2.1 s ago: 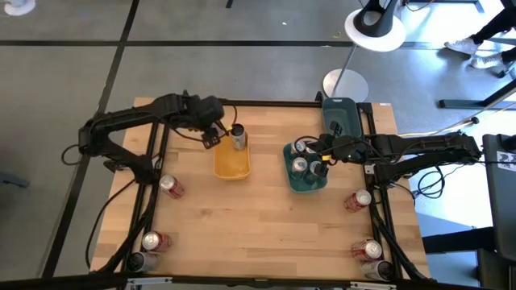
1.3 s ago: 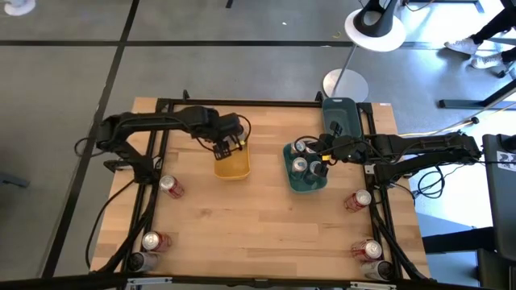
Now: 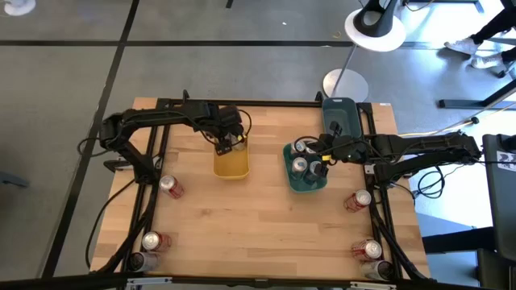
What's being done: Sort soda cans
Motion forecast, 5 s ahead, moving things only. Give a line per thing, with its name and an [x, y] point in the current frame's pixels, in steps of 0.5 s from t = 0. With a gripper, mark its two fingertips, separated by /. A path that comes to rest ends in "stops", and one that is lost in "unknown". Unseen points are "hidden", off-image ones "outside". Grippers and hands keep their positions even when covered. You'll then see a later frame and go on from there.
robot's left gripper: [220, 128]/[225, 143] [214, 121]/[220, 136] [207, 131]/[213, 148] [219, 134]/[222, 152] [219, 131]/[222, 155] [213, 160]/[210, 184] [211, 172]/[212, 195] [177, 210]/[181, 232] [143, 228]/[155, 247] [136, 246]/[147, 267] [135, 252]/[144, 274]
robot's right gripper: [307, 146]/[307, 145] [307, 146]/[307, 145] [307, 146]/[307, 145] [307, 146]/[307, 145] [307, 146]/[307, 145] [308, 146]/[308, 146] [308, 150]/[308, 149] [306, 159]/[306, 159] stops

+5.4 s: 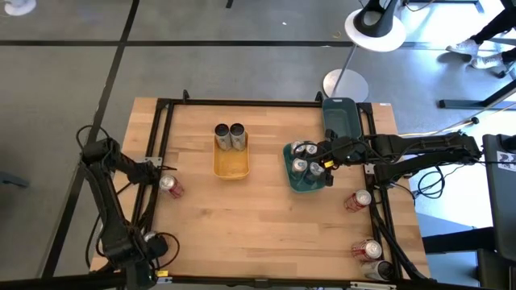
tall silver can: hidden hidden hidden [206, 250] [227, 225] [243, 208] [247, 207] [245, 191] [239, 166] hidden hidden
robot's left gripper: [136, 255]/[142, 278] [137, 259]/[141, 277] [139, 264]/[145, 278] [170, 256]/[175, 271] [216, 212]/[220, 228] [237, 200]/[239, 217] [247, 196]/[249, 212] [255, 175]/[260, 192] [224, 137]/[235, 148] [233, 143]/[244, 152] [238, 144]/[250, 150]
robot's right gripper: [307, 159]/[307, 159] [307, 159]/[307, 159] [307, 159]/[307, 159] [306, 159]/[306, 159] [285, 170]/[285, 169] [265, 199]/[265, 198] [265, 205]/[265, 205] [263, 195]/[263, 194] stops

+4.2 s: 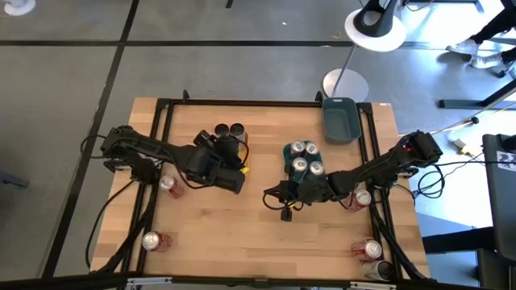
robot's left gripper: [225, 137]/[236, 147] [237, 144]/[249, 152] [236, 144]/[247, 150] [235, 143]/[247, 151] [237, 137]/[250, 148] [228, 132]/[240, 147] [228, 129]/[239, 146] [228, 124]/[238, 142] [231, 132]/[240, 150] stops
robot's right gripper: [264, 192]/[264, 192] [263, 193]/[263, 193] [261, 194]/[261, 193] [261, 195]/[261, 194] [261, 193]/[261, 193] [265, 184]/[265, 184] [308, 195]/[309, 177] [306, 188]/[310, 163] [341, 245]/[333, 222] [369, 271]/[368, 246] outside/[382, 268]

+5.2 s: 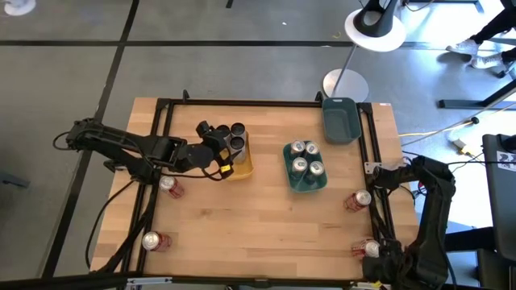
tall silver can: hidden hidden hidden hidden hidden [314, 246] [263, 194] [244, 187] [239, 177] [237, 164] [236, 162]
robot's left gripper: [231, 133]/[241, 150] [231, 133]/[241, 150] [231, 134]/[241, 151] [230, 136]/[240, 152] [231, 136]/[241, 152] [238, 157]/[243, 175] [237, 177]/[238, 188] [234, 187]/[234, 187] [223, 183]/[223, 183] [206, 174]/[206, 174] [207, 174]/[207, 175]
robot's right gripper: outside/[382, 264] [386, 283]/[387, 257] [384, 285]/[384, 260] [382, 281]/[383, 262] [385, 284]/[385, 267] [321, 243]/[321, 226] [270, 197]/[272, 180] [248, 195]/[248, 178] [232, 180]/[234, 164] [230, 166]/[235, 152] [228, 162]/[234, 150]

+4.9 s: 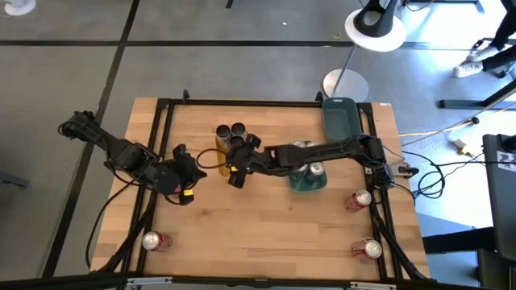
green bin: [305, 168] [305, 168] [305, 168] [305, 168] [305, 168] [305, 168] [305, 168] [302, 167] [297, 165] [288, 163] [279, 160]
green soda can: [297, 151] [297, 151] [297, 151] hidden [297, 151] [297, 151] [297, 151] [295, 150] [291, 149] [282, 147] [273, 144]
green soda can: [310, 152] [310, 152] [310, 152] hidden [310, 152] [310, 152] [310, 152] [309, 152] [305, 152] [295, 151] [287, 145]
green soda can: [298, 168] [298, 168] [298, 168] [298, 168] [298, 168] [298, 168] [298, 168] [296, 168] [290, 166] [280, 164] [271, 161]
green soda can: [314, 172] [314, 172] [314, 172] [314, 172] [314, 172] [314, 170] [313, 168] [311, 167] [306, 167] [294, 163] [285, 157]
robot's right gripper: [227, 162]/[233, 150] [230, 161]/[237, 150] [229, 163]/[240, 146] [272, 162]/[284, 144] [319, 160]/[335, 145] [332, 164]/[349, 156] [330, 164]/[335, 162] [324, 168]/[324, 168] [313, 167]/[313, 167] [302, 162]/[302, 162] [294, 155]/[294, 155]

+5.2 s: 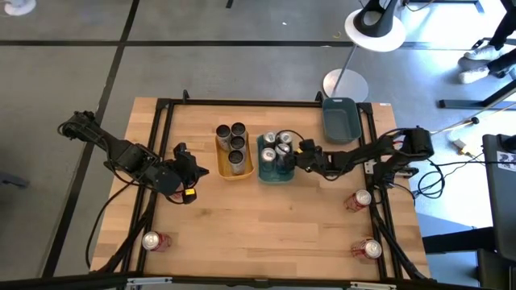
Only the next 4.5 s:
green bin: [276, 159] [270, 157] [269, 157] [269, 157] [269, 155] [268, 152] stops
green soda can: [269, 143] [263, 141] [263, 141] [263, 141] [262, 140] [261, 137] stops
green soda can: [284, 143] [276, 143] [276, 143] [276, 143] [275, 142] stops
green soda can: [268, 160] [262, 158] [262, 158] [262, 158] [262, 157] [261, 154] stops
green soda can: [281, 155] [273, 160] [273, 166] [277, 162] [277, 160] [277, 156] [277, 156] [276, 157] stops
robot's right gripper: [290, 153]/[290, 153] [286, 148]/[286, 148] [288, 182]/[288, 182] [275, 187]/[275, 187] [273, 179]/[273, 179] [269, 177]/[269, 177] [271, 182]/[271, 182] [297, 165]/[297, 165] [285, 162]/[285, 162] [284, 162]/[284, 162]

